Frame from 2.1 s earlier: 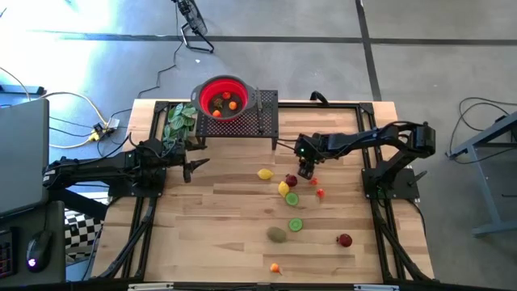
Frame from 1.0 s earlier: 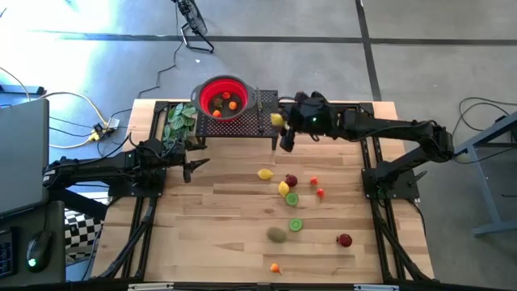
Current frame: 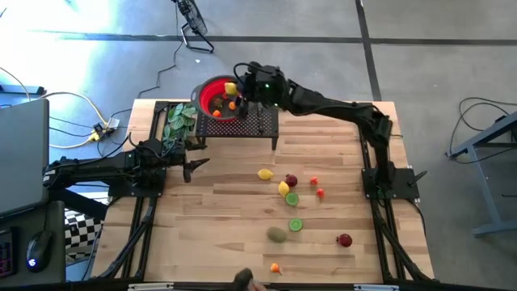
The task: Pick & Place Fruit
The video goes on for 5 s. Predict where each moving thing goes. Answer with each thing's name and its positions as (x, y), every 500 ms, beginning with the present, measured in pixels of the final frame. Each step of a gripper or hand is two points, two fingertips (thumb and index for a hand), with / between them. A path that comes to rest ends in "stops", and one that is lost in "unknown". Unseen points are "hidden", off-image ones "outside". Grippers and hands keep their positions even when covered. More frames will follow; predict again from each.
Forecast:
yellow lemon: (231, 88) (232, 91) (224, 102) (225, 106) (225, 107) (224, 107) (229, 107) (232, 108) stops
human hand: (249, 286)/(253, 280) (251, 278)/(253, 263) (258, 282)/(261, 269) outside outside outside outside outside outside outside outside
robot's right gripper: (226, 93)/(230, 82) (227, 97)/(230, 87) (232, 98)/(238, 82) (252, 106)/(253, 102) (253, 124)/(253, 124) (288, 128)/(288, 128) (298, 136)/(298, 136) (298, 136)/(298, 136) (297, 138)/(297, 138) (297, 139)/(297, 139) (296, 145)/(296, 145)

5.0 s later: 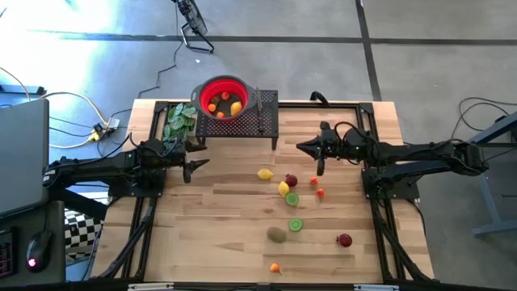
robot's right gripper: (296, 145)/(296, 145) (297, 145)/(297, 145) (310, 164)/(310, 164) (316, 171)/(316, 170) (316, 178)/(317, 167) (316, 181)/(317, 172) stops

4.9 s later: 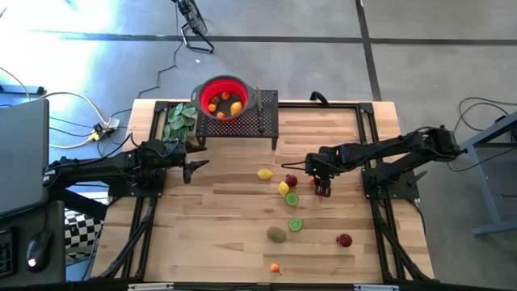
red strawberry: (313, 181) (313, 181) (313, 181) (313, 180) (309, 178) (306, 175) (293, 162) (265, 136) (238, 119) (229, 99) (238, 97)
robot's right gripper: (315, 181)/(316, 173) (315, 180)/(316, 172) (315, 182)/(316, 174) (315, 180)/(315, 178) (315, 180)/(315, 180) (309, 176)/(309, 176) (297, 161)/(297, 161) (271, 137)/(271, 137) (246, 119)/(246, 119) (236, 100)/(236, 100) (243, 96)/(243, 96)

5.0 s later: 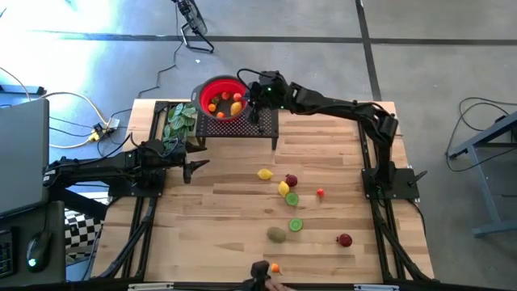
red strawberry: (238, 97) (232, 99) (228, 101) (227, 104) stops
robot's right gripper: (243, 96)/(243, 96) (241, 98)/(242, 94) (250, 103)/(251, 97) (278, 122)/(278, 122) (286, 146)/(286, 146) (294, 160)/(294, 160) (317, 177)/(317, 177) (323, 189)/(323, 189) (322, 189)/(323, 184) stops

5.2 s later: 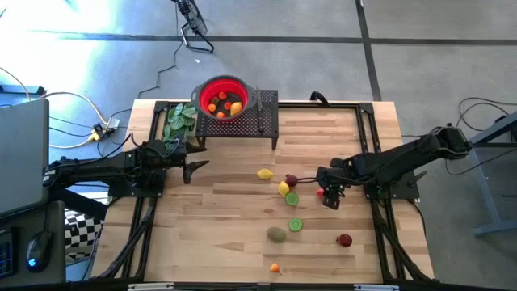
red strawberry: (320, 193) (320, 193) (320, 193) (320, 193) (320, 193) (320, 194) (320, 195) (318, 194) (313, 190) (308, 185) (298, 181)
robot's right gripper: (323, 195)/(325, 185) (320, 196)/(322, 187) (321, 194)/(322, 189) (321, 194)/(322, 191) (320, 194)/(320, 192) (319, 194)/(319, 193) (319, 194)/(319, 194) (317, 193)/(317, 193) (313, 189)/(313, 189) (309, 183)/(309, 183) (302, 179)/(302, 179)

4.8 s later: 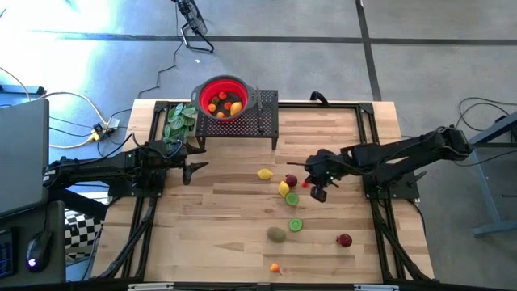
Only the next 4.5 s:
red strawberry: (305, 184) (289, 178) (272, 164) (254, 145) (234, 126) (231, 104) (236, 97) stops
robot's right gripper: (305, 181)/(305, 181) (292, 177)/(292, 177) (281, 162)/(281, 162) (264, 147)/(264, 147) (240, 126)/(240, 126) (238, 101)/(238, 101) (243, 95)/(243, 95) (242, 93)/(242, 93) (242, 101)/(242, 101) (240, 99)/(241, 96)

